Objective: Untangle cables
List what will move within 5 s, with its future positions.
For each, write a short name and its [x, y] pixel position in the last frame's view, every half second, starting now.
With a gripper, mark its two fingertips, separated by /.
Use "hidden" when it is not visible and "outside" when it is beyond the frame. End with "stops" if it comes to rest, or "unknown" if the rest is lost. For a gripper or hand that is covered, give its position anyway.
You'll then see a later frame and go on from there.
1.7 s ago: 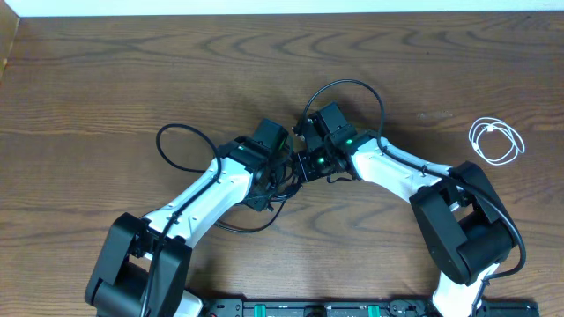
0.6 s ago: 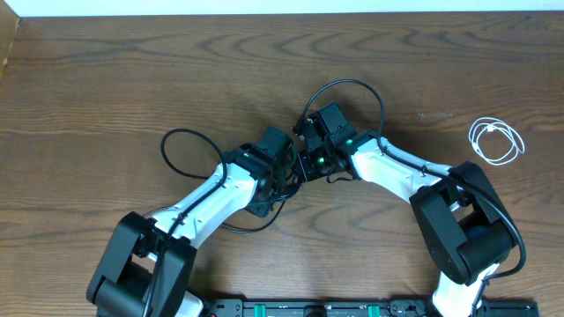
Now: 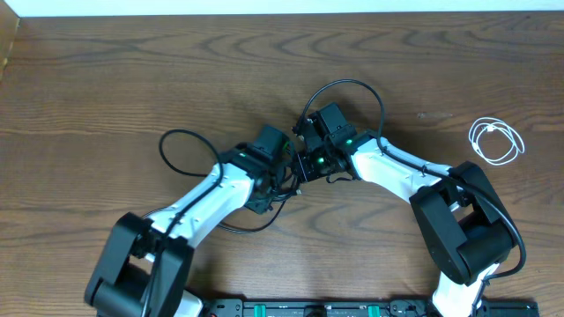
short black USB cable: [262, 194] [262, 190] [262, 186] [264, 185] stops
robot's left gripper: [267, 193]/[268, 192] [266, 176]/[267, 174] [265, 168]/[267, 167] [253, 187]/[256, 185] [219, 195]/[245, 184] [202, 192]/[239, 171] stops
robot's right gripper: [294, 170]/[294, 170] [292, 171]/[292, 171] [288, 173]/[288, 173] [296, 170]/[296, 170] [298, 169]/[300, 169] [286, 172]/[308, 163] [286, 171]/[308, 163] [288, 168]/[306, 160] [292, 165]/[314, 156] [291, 166]/[320, 154] [289, 166]/[321, 152]

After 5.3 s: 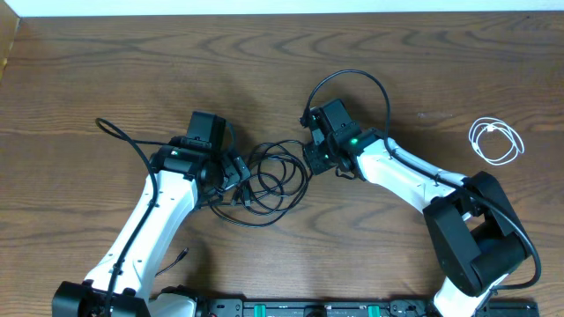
short black USB cable: [268, 183] [268, 183] [270, 183] [276, 178] [283, 172] [296, 164] [298, 166] [299, 168] [302, 169] [307, 168] [319, 165]
long black coiled cable: [245, 190] [245, 190] [245, 190] [240, 188] [234, 187] [215, 180] [206, 180] [197, 180] stops
robot's left gripper: [203, 192]/[239, 171] [215, 179]/[250, 158] [248, 193]/[285, 178] [242, 201]/[279, 190] [206, 201]/[244, 193] [180, 202]/[217, 189] [149, 216]/[183, 195] [142, 221]/[174, 198] [143, 221]/[175, 197] [157, 211]/[190, 188] [171, 210]/[206, 189]
robot's right gripper: [305, 157]/[316, 152] [309, 153]/[320, 149] [310, 155]/[321, 151] [314, 154]/[320, 152] [343, 147]/[343, 147] [383, 142]/[383, 142] [397, 141]/[398, 141] [378, 135]/[397, 135] [373, 138]/[373, 138] [387, 131]/[387, 131] [396, 133]/[396, 133]

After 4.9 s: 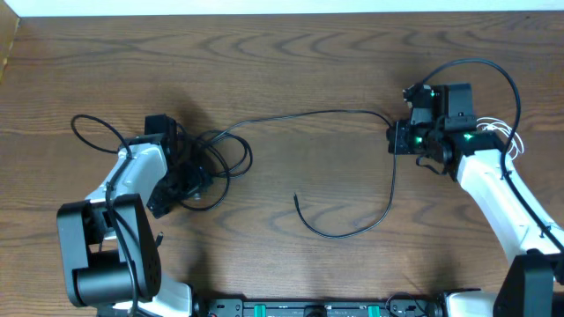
short black USB cable: [317, 166] [326, 161] [328, 161] [324, 162] [333, 169] [356, 175] [365, 169] [371, 164] [369, 160] [361, 155] [353, 151]
robot's left gripper: [170, 209]/[204, 188] [167, 185]/[203, 162] [186, 177]/[221, 157] [186, 171]/[217, 149] [181, 182]/[213, 161] [180, 189]/[214, 170] [183, 192]/[218, 174] [177, 194]/[212, 178] [177, 192]/[212, 175] [170, 173]/[207, 155] [211, 139]/[249, 127]
robot's right gripper: [390, 133]/[390, 133] [406, 128]/[406, 128] [407, 129]/[407, 129] [398, 130]/[398, 130] [407, 132]/[407, 132] [465, 151]/[465, 151] [460, 143]/[460, 143] [467, 148]/[467, 148] [416, 130]/[419, 130] [384, 131]/[398, 131] [376, 140]/[400, 145]

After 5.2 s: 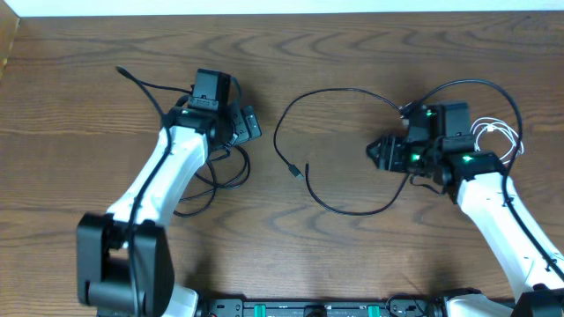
short black USB cable: [350, 150] [350, 150] [350, 150] [350, 148] [350, 146] [349, 144] [347, 140] [347, 139] [358, 136] [383, 132] [384, 130]
robot's left gripper: [215, 138]/[253, 125] [234, 155]/[267, 141] [251, 155]/[285, 143] [241, 153]/[277, 141] [203, 178]/[245, 169] [171, 191]/[210, 178] [164, 192]/[202, 177] stops
robot's right gripper: [366, 151]/[385, 154] [322, 186]/[342, 184] [304, 186]/[317, 186] [308, 189]/[311, 189] [311, 190]/[311, 190] [300, 159]/[300, 159] [283, 153]/[283, 153] [282, 161]/[294, 155] [299, 163]/[299, 163] [363, 145]/[363, 145] [335, 137]/[336, 137]

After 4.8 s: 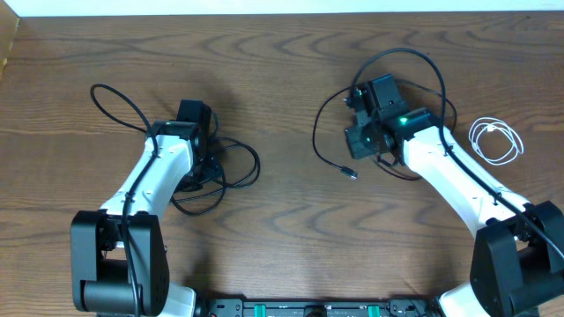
short black USB cable: [386, 130] [380, 130] [380, 131] [385, 132] [408, 136] [422, 129] [436, 121] [435, 120] [433, 120] [432, 120] [434, 92]
white coiled cable: [496, 141] [496, 141] [496, 141] [496, 141] [498, 141] [506, 141] [515, 142] stops
robot's right gripper: [354, 137]/[354, 137] [322, 149]/[324, 148] [314, 158]/[327, 151] [323, 164]/[331, 159] [358, 170]/[358, 170] [389, 149]/[389, 149] [433, 120]/[433, 120] [367, 94]/[381, 94] [367, 113]/[386, 118] [374, 110]/[375, 110] [385, 67]/[385, 67]

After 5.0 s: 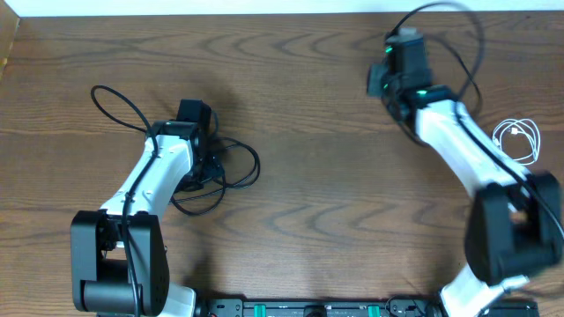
short black USB cable: [434, 92] [480, 75] [546, 123] [545, 141] [538, 140] [535, 137] [532, 133] stops
white coiled cable: [516, 142] hidden [525, 150] [533, 157] [552, 170] stops
robot's left gripper: [167, 191]/[205, 175] [167, 191]/[205, 175] [167, 191]/[205, 175] [167, 191]/[205, 175] [167, 191]/[205, 175] [167, 191]/[205, 175] [175, 187]/[212, 170] [188, 183]/[224, 163] [209, 175]/[243, 159] [220, 166]/[226, 163] [217, 175]/[226, 170]
robot's right gripper: [385, 67]/[385, 67] [476, 30]/[476, 30] [561, 80]/[561, 80] [551, 121]/[551, 121] [527, 124]/[552, 139] [490, 121]/[516, 140] [415, 137]/[440, 152] [365, 138]/[397, 146] [365, 138]/[381, 141] [369, 139]/[375, 140] [368, 139]/[375, 140]

